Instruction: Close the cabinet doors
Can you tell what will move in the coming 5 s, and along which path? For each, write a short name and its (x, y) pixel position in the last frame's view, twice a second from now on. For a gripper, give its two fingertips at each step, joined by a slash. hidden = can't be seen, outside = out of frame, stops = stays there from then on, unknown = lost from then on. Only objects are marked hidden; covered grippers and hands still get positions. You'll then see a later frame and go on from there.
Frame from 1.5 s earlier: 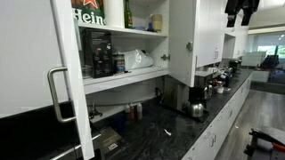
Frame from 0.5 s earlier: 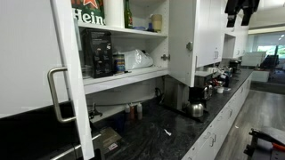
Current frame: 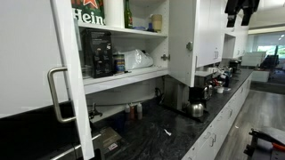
white cabinet door with metal handle: (73, 67) (73, 66) (74, 65) (74, 64) (73, 62) stops

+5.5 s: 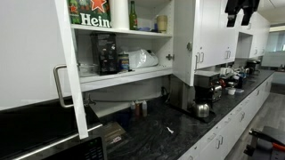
white cabinet door with lock: (185, 39) (185, 39) (186, 39) (186, 39) (191, 39) (192, 39) (192, 39) (192, 39) (190, 39) stops
white cabinet door with metal handle: (71, 60) (73, 60) (74, 60) (78, 59) (96, 55) (100, 54) (99, 55) (97, 55) (88, 57) stops

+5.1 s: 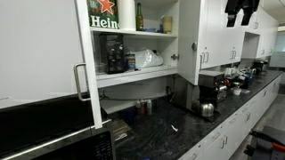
gripper: (244, 25)/(231, 27) (234, 25)/(220, 27) (211, 24)/(195, 28) (211, 23)/(195, 30) (222, 19)/(204, 26) (223, 21)/(206, 27) (216, 26)/(199, 32) (209, 27)/(193, 33) (202, 28)/(187, 33) (198, 29)/(184, 33) (190, 32)/(177, 36)

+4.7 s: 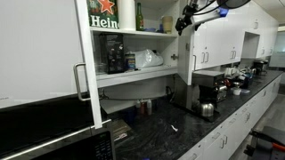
white cabinet door with lock: (186, 39) (182, 39) (178, 39) (174, 39) (169, 38) (167, 38) (166, 38) (164, 38) stops
gripper: (194, 30)/(180, 34) (187, 34)/(174, 38) (180, 38)/(168, 42) (172, 42)/(161, 46) (164, 45)/(153, 48) (161, 47)/(150, 51) (159, 47)/(149, 51) (155, 51)/(144, 55) (153, 51)/(142, 56) (153, 50)/(143, 55) (153, 53)/(144, 59)

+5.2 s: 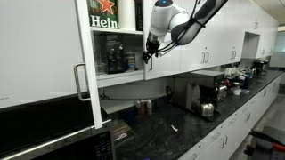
gripper: (155, 57)/(146, 63) (167, 58)/(157, 63) (184, 40)/(173, 42) (195, 25)/(186, 22) (192, 13)/outside (181, 17)/outside (168, 24)/(163, 8) (148, 32)/(135, 19) (130, 43)/(109, 33) (123, 40)/(98, 30) (110, 32)/(78, 19)

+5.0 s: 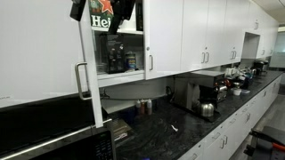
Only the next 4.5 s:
white cabinet door with metal handle: (88, 57) (88, 57) (88, 57) (88, 57) (88, 57) (88, 57) (89, 57) (93, 56) (95, 56) (106, 53)
gripper: (110, 32)/(78, 19) (102, 32)/(65, 20) (101, 31)/(64, 21) (101, 30)/(65, 23) (101, 30)/(65, 25) (103, 28)/(69, 25) (107, 30)/(76, 32) (112, 35)/(85, 41) (114, 34)/(88, 41) (133, 33)/(111, 41)

